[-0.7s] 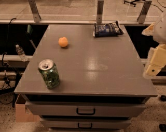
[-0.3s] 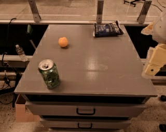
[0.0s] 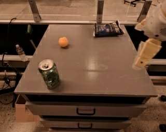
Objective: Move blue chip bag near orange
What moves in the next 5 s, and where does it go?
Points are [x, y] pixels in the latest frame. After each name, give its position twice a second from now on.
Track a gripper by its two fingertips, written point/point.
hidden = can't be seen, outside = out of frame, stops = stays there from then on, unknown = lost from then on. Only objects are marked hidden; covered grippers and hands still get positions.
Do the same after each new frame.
robot gripper: [136, 68]/[136, 28] [119, 49]/[123, 14] [110, 38]/[115, 8] [110, 39]/[116, 11] [109, 40]/[118, 17] [108, 41]/[118, 23] [108, 40]/[116, 25] [108, 38]/[114, 27] [109, 34]/[111, 29] [112, 30]/[113, 27] [114, 24]/[115, 22]

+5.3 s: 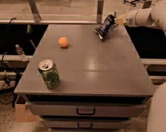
blue chip bag: [107, 26] [97, 30] [89, 32] [85, 33] [84, 33] [84, 34] [83, 34] stops
robot gripper: [115, 21]/[116, 19] [106, 26]/[107, 23] [98, 30]/[99, 27] [93, 33]/[95, 30] [92, 34]/[94, 32] [92, 35]/[94, 33] [91, 35]/[93, 32] [89, 38]/[93, 30] [87, 42]/[94, 27] [90, 41]/[101, 24] [101, 32]/[114, 12]

